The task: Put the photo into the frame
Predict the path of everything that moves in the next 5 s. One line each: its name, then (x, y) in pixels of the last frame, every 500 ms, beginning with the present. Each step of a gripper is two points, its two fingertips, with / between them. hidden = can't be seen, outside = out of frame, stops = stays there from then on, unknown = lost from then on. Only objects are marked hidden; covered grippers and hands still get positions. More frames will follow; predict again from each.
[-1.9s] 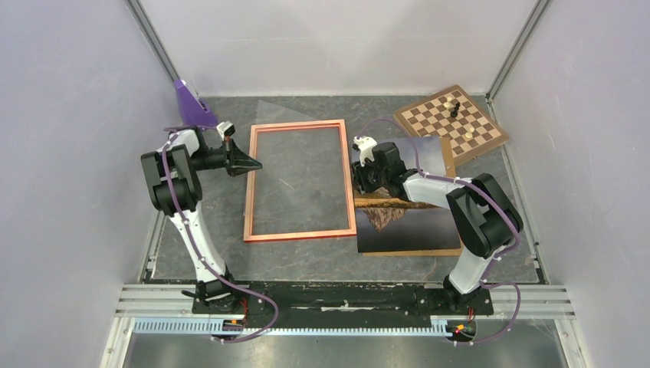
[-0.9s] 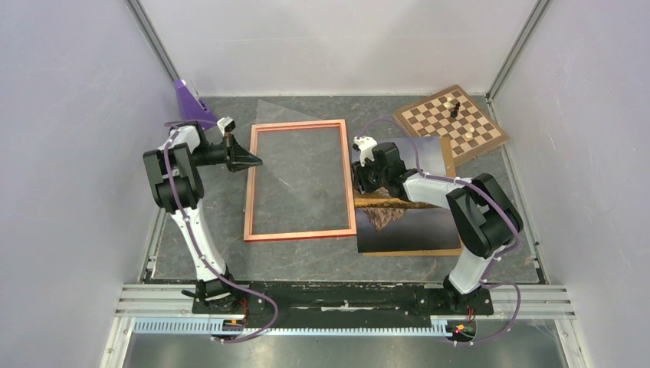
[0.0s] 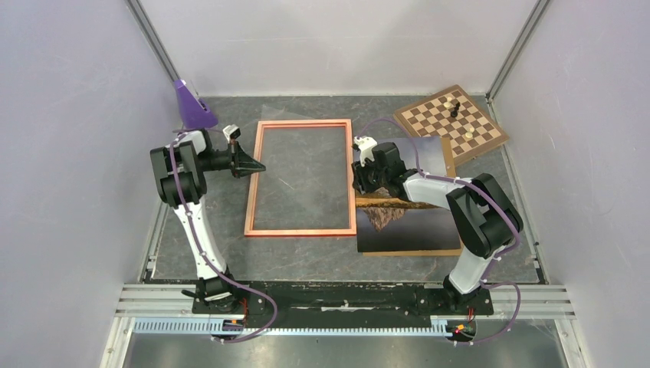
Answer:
robot's left gripper: (265, 167)/(265, 167) (267, 168)/(267, 168) (267, 170)/(267, 169) (268, 175)/(267, 169) (259, 184)/(267, 177) (255, 184)/(269, 177) (258, 187)/(274, 182) (257, 190)/(274, 186) (258, 191)/(276, 189) (257, 194)/(278, 193) (262, 193)/(283, 193)

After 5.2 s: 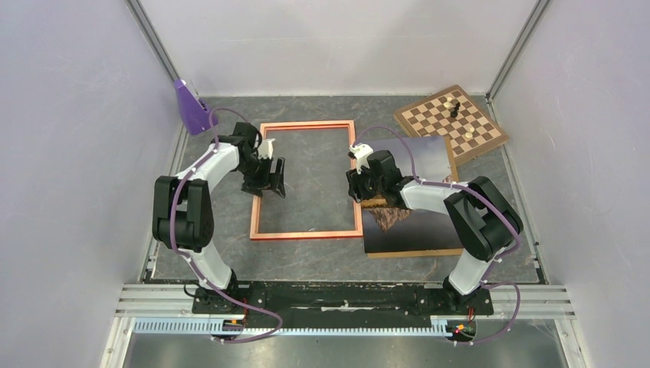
robot's left gripper: (263, 196)/(284, 195) (264, 201)/(285, 202) (272, 203)/(292, 204) (274, 195)/(294, 197) (258, 181)/(281, 184) (257, 181)/(279, 183) (260, 182)/(281, 183) (262, 182)/(282, 183) (280, 186)/(294, 185) (261, 163)/(280, 163) (264, 145)/(282, 143)
robot's right gripper: (349, 192)/(359, 186) (349, 192)/(359, 186) (349, 192)/(359, 186) (349, 192)/(360, 186) (350, 193)/(360, 186) (350, 193)/(361, 186) (350, 193)/(361, 186) (351, 192)/(362, 185) (349, 192)/(360, 185) (348, 192)/(361, 183) (336, 185)/(349, 171)

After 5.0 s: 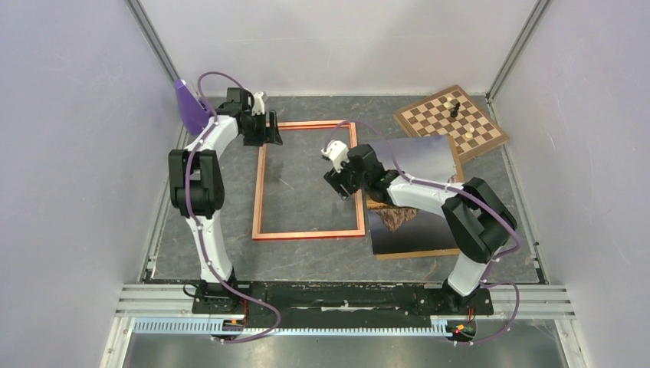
robot's left gripper: (264, 144)/(282, 143) (264, 142)/(282, 139) (263, 138)/(281, 135) (266, 134)/(283, 132) (276, 137)/(290, 133) (275, 144)/(290, 139) (253, 154)/(272, 154) (253, 185)/(272, 184) (258, 191)/(277, 190) (260, 192)/(268, 191) (258, 187)/(258, 187)
robot's right gripper: (334, 187)/(346, 172) (325, 200)/(334, 184) (323, 199)/(333, 184) (323, 199)/(333, 184) (323, 199)/(333, 184) (323, 200)/(336, 180) (327, 192)/(342, 168) (329, 205)/(342, 182) (308, 204)/(320, 184) (290, 206)/(300, 187) (301, 206)/(311, 185)

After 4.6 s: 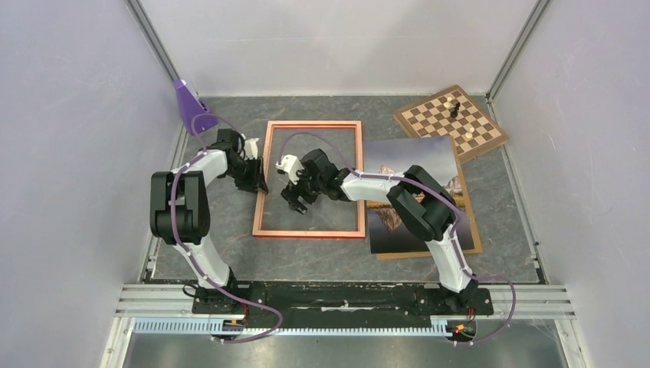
robot's left gripper: (260, 191)/(268, 191) (257, 187)/(257, 187) (247, 182)/(260, 180) (256, 183)/(270, 179) (264, 182)/(266, 181) (260, 177)/(260, 177) (266, 170)/(266, 170) (268, 169)/(268, 169) stops
robot's right gripper: (291, 208)/(300, 188) (304, 203)/(315, 181) (312, 208)/(322, 187) (313, 207)/(323, 185) (316, 207)/(326, 185) (317, 205)/(327, 182) (328, 194)/(341, 173) (332, 189)/(345, 168) (338, 185)/(352, 165) (338, 185)/(352, 164) (352, 166)/(371, 150)

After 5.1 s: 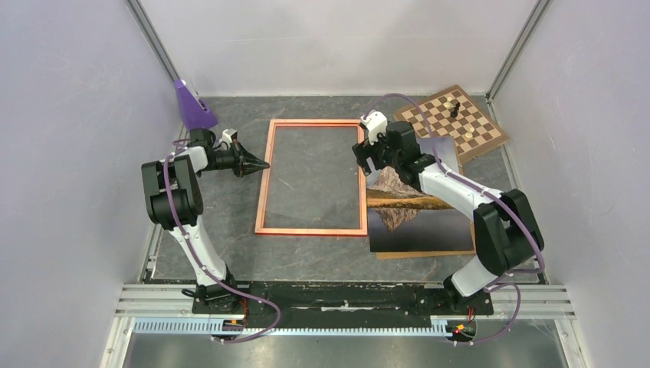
robot's left gripper: (269, 165)/(269, 165) (269, 164)/(269, 164) (269, 160)/(269, 160) (270, 160)/(270, 160) (270, 154)/(270, 154) (271, 152)/(271, 152) (271, 165)/(271, 165) (272, 168)/(272, 168) (279, 174)/(280, 171) (286, 174)/(286, 174) (287, 168)/(287, 168)

